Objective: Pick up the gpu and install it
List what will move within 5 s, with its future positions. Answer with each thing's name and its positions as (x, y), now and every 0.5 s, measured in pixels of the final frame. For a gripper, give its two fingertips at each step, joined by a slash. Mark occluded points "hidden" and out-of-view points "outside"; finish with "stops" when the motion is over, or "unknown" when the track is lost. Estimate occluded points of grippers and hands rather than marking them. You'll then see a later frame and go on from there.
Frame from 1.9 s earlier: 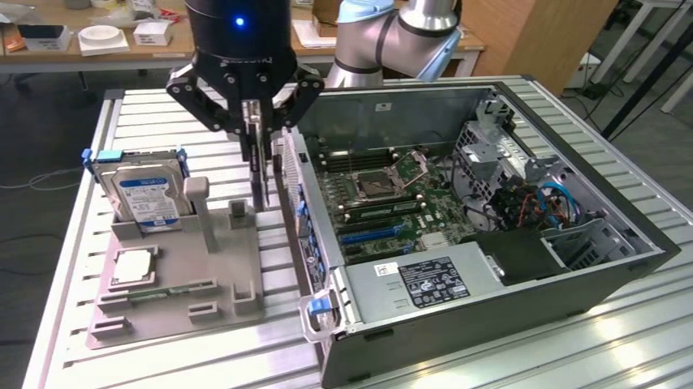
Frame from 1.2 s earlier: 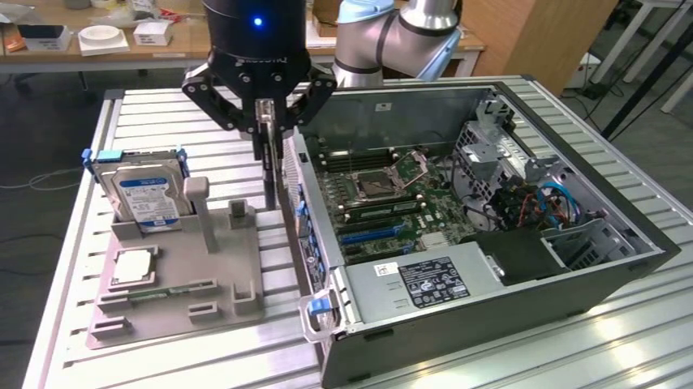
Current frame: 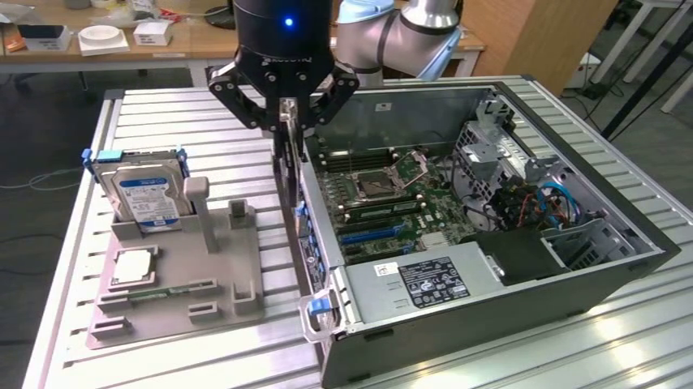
graphics card with metal bracket: (288, 157) (296, 156) (304, 155) (312, 155) (320, 154) (328, 153) (335, 152) (342, 152) (350, 151) (357, 150) (364, 150)
gripper: (296, 153)/(281, 154) (304, 153)/(288, 154) (311, 152)/(296, 153) (318, 151)/(303, 152) (326, 150)/(311, 151) (333, 150)/(319, 151) (340, 149)/(326, 150) (347, 148)/(333, 149) (354, 148)/(340, 149) (361, 147)/(347, 148) (367, 146)/(354, 147)

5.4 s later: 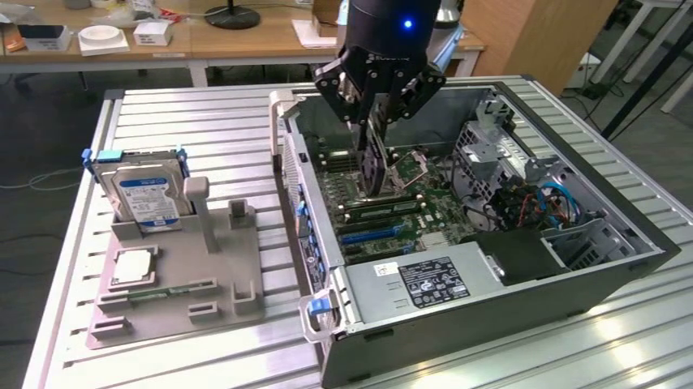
graphics card with metal bracket: (370, 149) (380, 148) (388, 147) (396, 146) (404, 145) (413, 143) (421, 142) (427, 141) stops
gripper: (374, 146)/(360, 147) (383, 145)/(370, 146) (390, 144)/(377, 145) (397, 143)/(384, 144) (405, 142)/(392, 143) (415, 141)/(403, 142) (425, 139)/(413, 141) stops

